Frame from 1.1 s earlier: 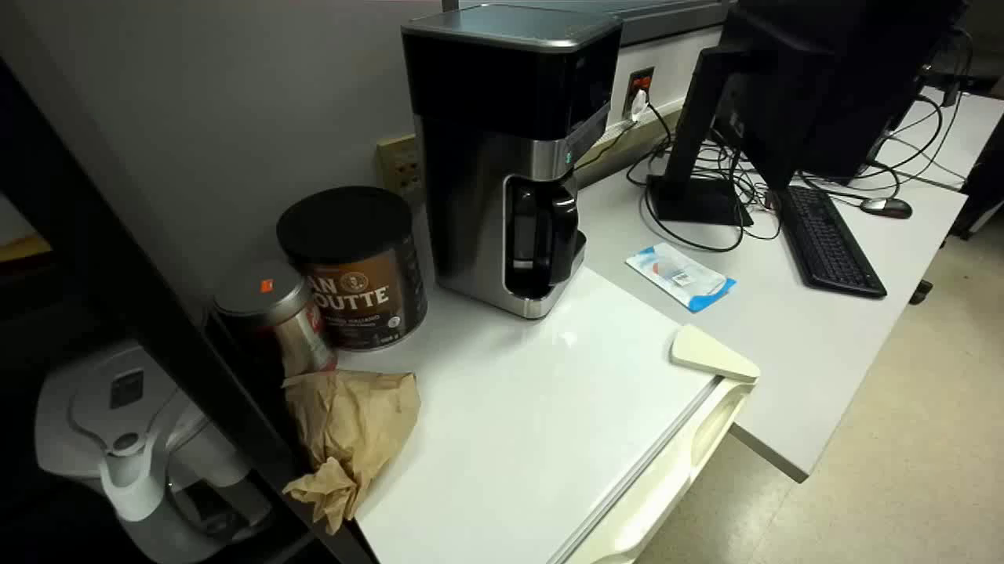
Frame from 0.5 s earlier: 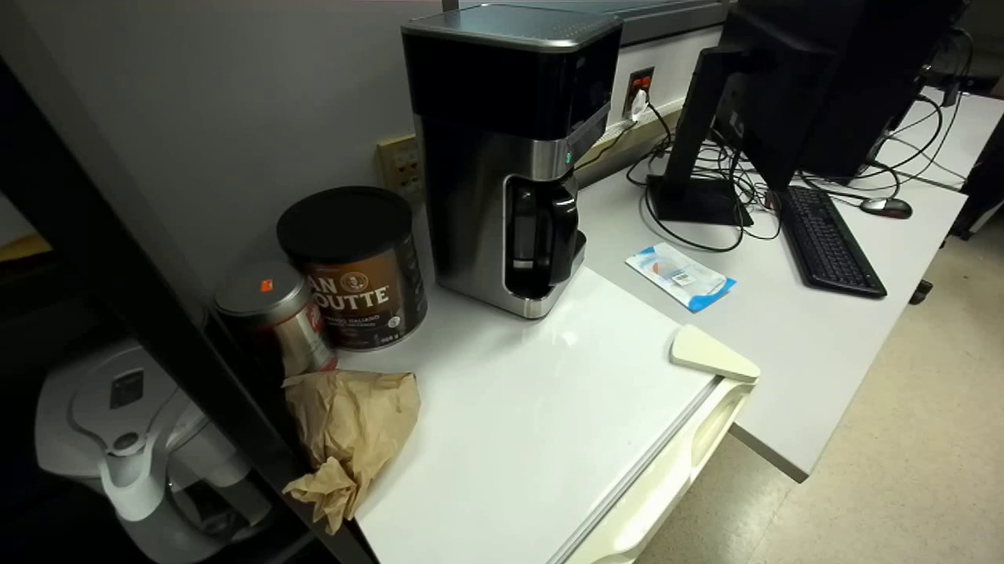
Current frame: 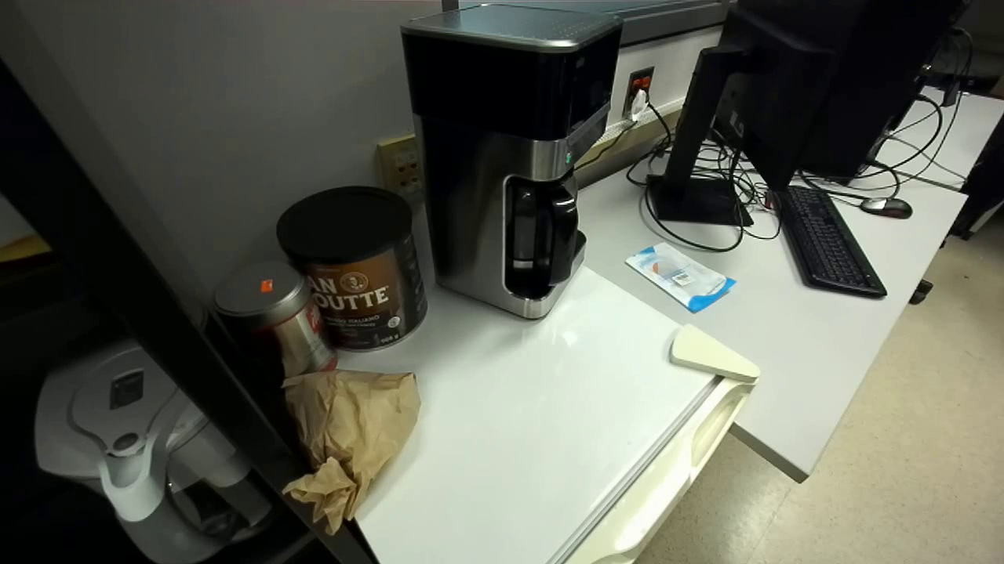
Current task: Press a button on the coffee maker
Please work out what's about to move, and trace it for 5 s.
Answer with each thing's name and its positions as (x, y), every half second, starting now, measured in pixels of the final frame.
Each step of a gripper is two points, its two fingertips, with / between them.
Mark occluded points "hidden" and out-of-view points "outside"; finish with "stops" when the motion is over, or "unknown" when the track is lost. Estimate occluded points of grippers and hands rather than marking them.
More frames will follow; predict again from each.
gripper: outside outside (986, 77)/outside (869, 74)/(881, 104) (809, 55)/(810, 56) (741, 77)/(741, 78) (685, 115)/(685, 116) (648, 127)/(648, 128) (625, 123)/(625, 124) (610, 121)/(610, 122) (606, 115)/(606, 116)

